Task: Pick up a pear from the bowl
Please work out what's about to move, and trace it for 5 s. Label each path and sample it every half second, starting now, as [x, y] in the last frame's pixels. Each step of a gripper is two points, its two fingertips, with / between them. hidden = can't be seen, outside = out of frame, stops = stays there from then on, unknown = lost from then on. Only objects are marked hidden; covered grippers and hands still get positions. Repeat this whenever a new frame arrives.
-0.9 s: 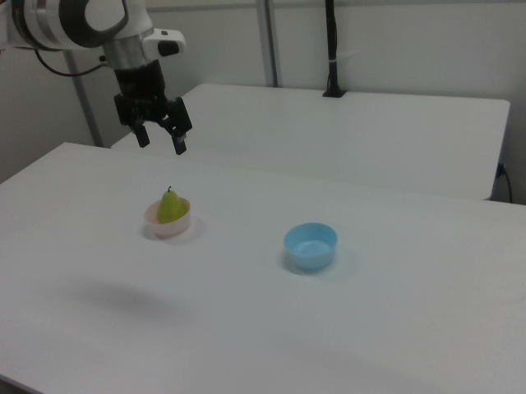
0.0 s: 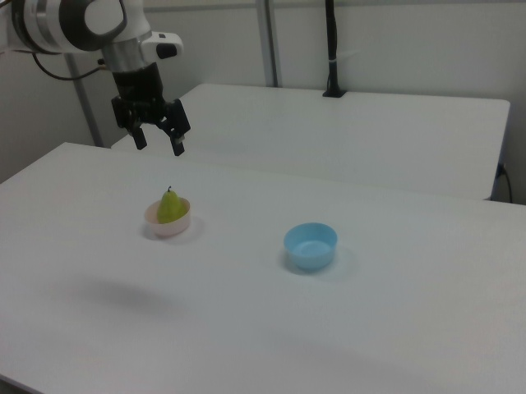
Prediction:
green pear: [171, 209] [171, 209] [171, 209] [171, 209] [171, 209] [171, 209] [170, 209] [168, 207] [168, 192] [173, 181] [209, 192]
gripper: [179, 153]/[145, 147] [181, 160]/[147, 156] [175, 179]/[141, 176] [181, 196]/[149, 193] [180, 207]/[149, 205] [182, 212]/[154, 210] [185, 216]/[158, 214] [184, 216]/[161, 215] [181, 201]/[159, 199] [186, 187]/[164, 185] [227, 197]/[205, 194]

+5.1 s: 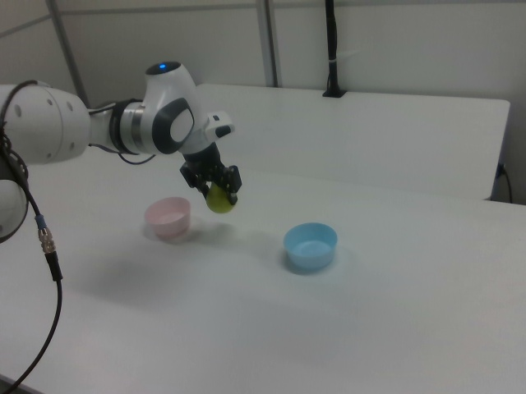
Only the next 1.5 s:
green pear: [219, 195] [224, 204] [230, 213] [233, 218]
gripper: [234, 202]/[211, 199] [242, 223]/[220, 221] [250, 217]/[220, 214] [227, 181]/[195, 178]

